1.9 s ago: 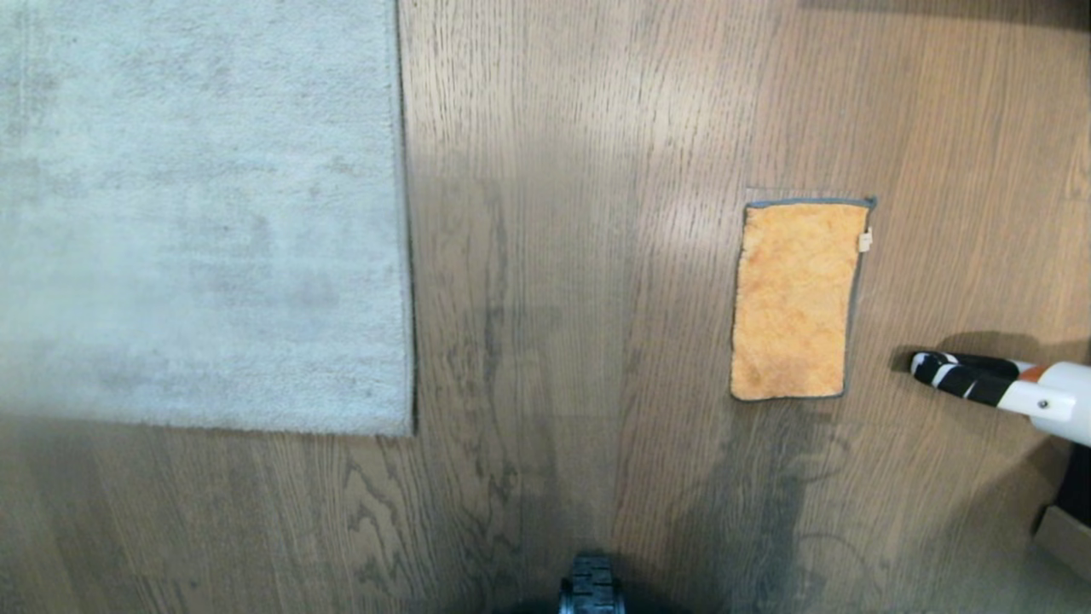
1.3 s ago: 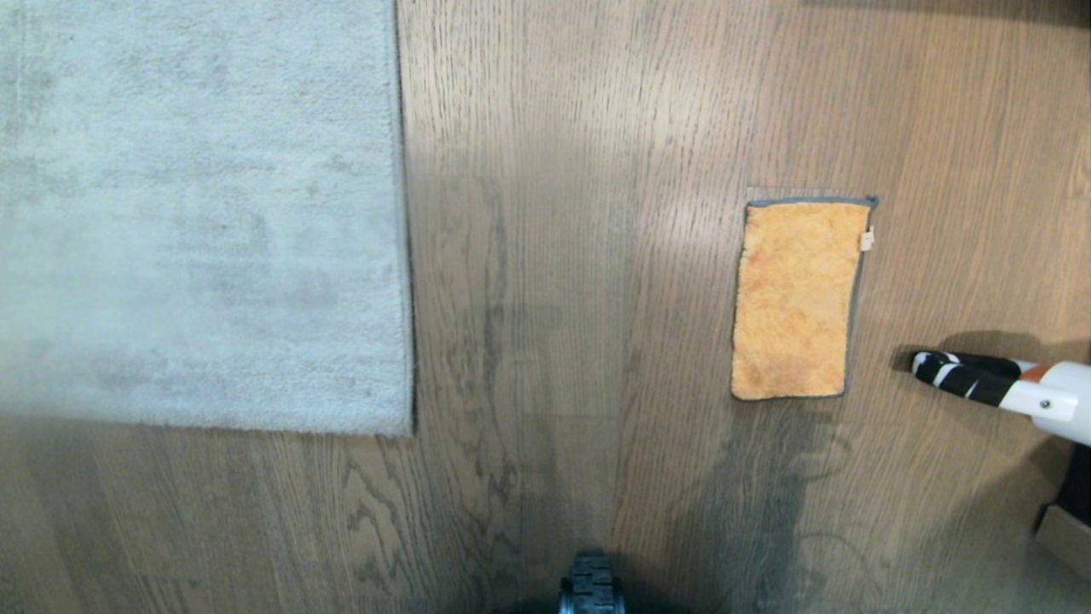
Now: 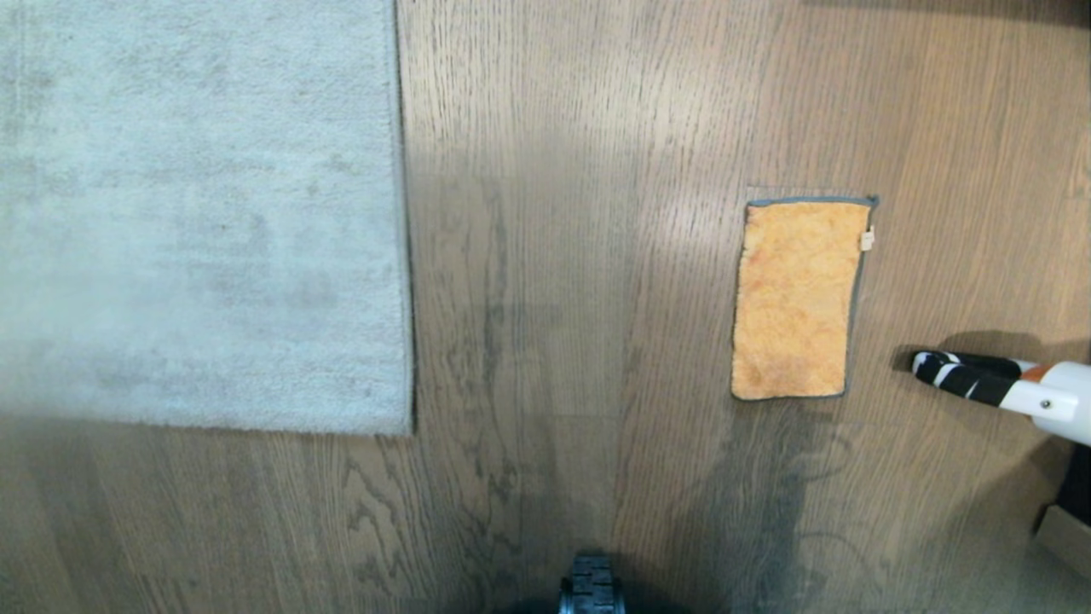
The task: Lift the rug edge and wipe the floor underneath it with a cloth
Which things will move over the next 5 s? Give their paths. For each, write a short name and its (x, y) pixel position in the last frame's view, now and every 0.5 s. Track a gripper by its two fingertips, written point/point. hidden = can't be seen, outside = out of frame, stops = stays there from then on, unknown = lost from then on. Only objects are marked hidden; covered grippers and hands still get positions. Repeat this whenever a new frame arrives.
robot's left gripper: outside outside outside outside (85, 606)/(88, 607) (225, 530)/(227, 531) (361, 563)/(363, 564) (407, 574)/(409, 575) (442, 520)/(444, 521) (430, 513)/(432, 513) (399, 514)/(401, 515)

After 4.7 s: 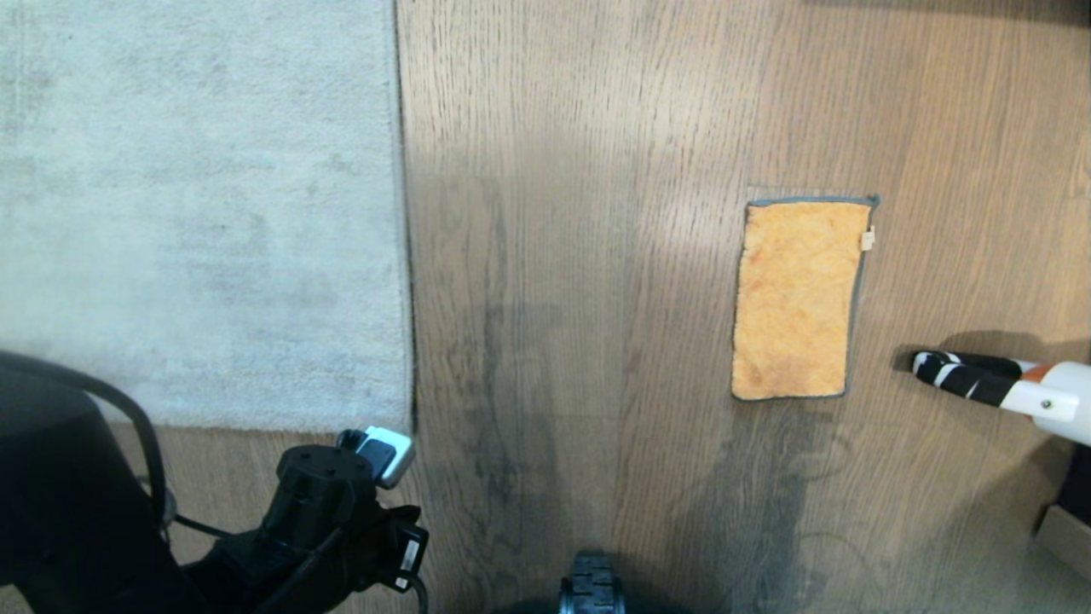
robot's left gripper: (418, 512)/(420, 513) (390, 519)/(392, 520) (384, 501)/(386, 502) (374, 478)/(376, 478) (361, 471)/(392, 480) (345, 452)/(403, 469) (347, 426)/(411, 449) (346, 418)/(412, 444) stops

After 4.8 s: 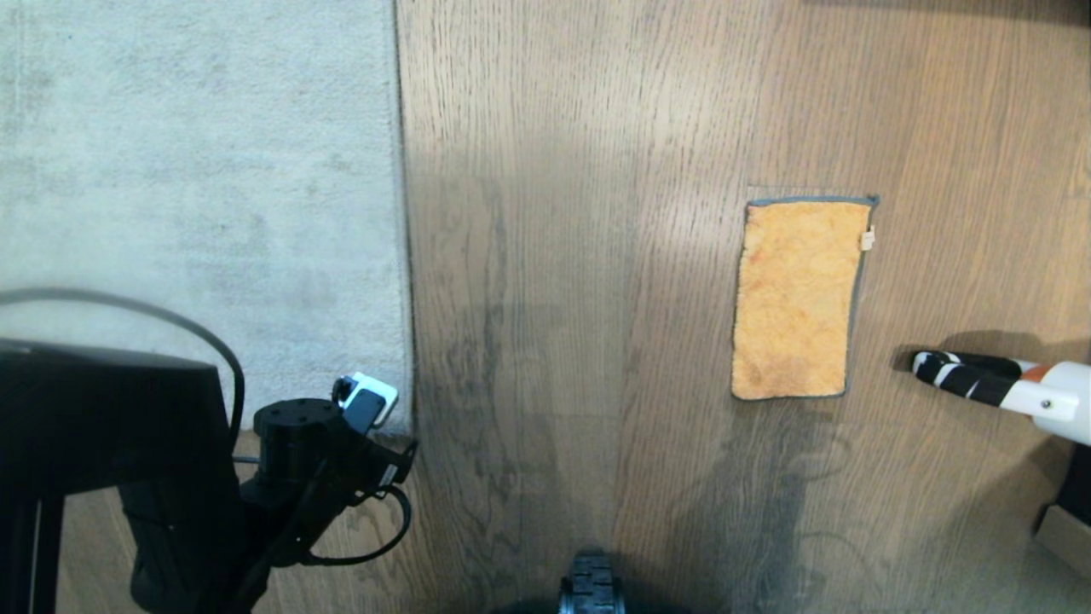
robot's left gripper: (349, 413)/(416, 443) (351, 412)/(417, 444) (352, 409)/(416, 441) (355, 411)/(411, 439) (365, 419)/(396, 434) (358, 419)/(389, 434) (357, 417)/(359, 418) (362, 412)/(364, 413) (390, 406)/(392, 407) (393, 405)/(406, 410) (367, 425)/(416, 447)

